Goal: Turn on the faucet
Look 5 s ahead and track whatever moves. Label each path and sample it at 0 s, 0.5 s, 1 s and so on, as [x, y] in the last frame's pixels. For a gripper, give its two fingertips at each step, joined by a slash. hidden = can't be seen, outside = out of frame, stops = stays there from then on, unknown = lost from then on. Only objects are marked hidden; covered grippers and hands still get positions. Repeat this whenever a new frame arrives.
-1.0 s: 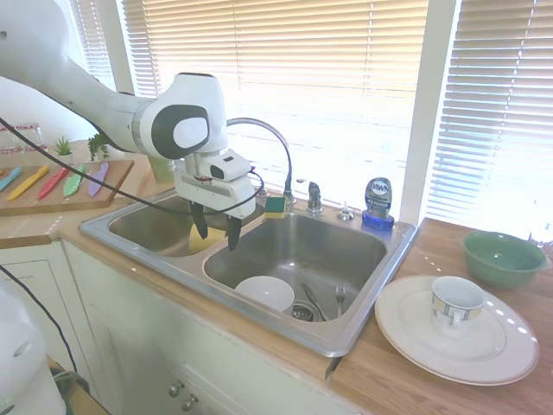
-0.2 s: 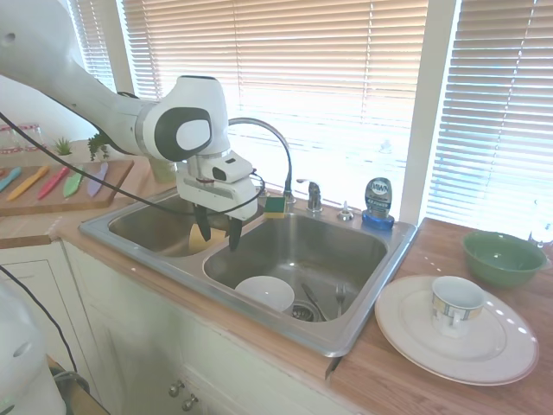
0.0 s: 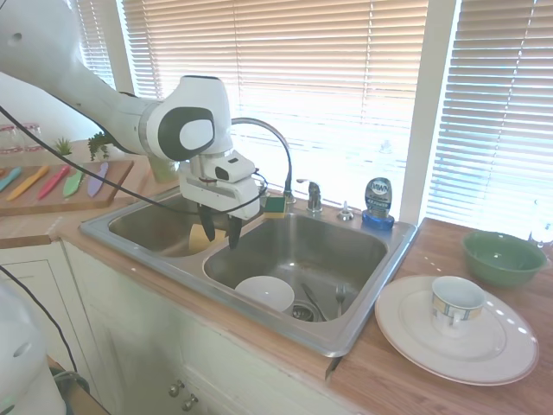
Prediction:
gripper: [235, 250]/[213, 240] [233, 246]/[220, 240] [257, 220]/[256, 220] [282, 205]/[282, 205] [291, 197]/[291, 197] [297, 190]/[297, 190] [299, 186]/[299, 186] [297, 179]/[297, 179] [287, 195]/[287, 195] [287, 206]/[287, 206] [301, 182]/[301, 182]

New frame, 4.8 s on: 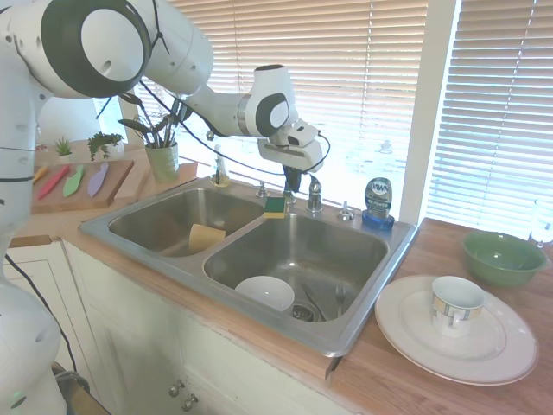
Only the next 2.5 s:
gripper: [296, 189]/[296, 189] [307, 178]/[307, 178] [311, 168]/[311, 168] [307, 181]/[307, 181] [276, 212]/[276, 212] [239, 238]/[239, 238]

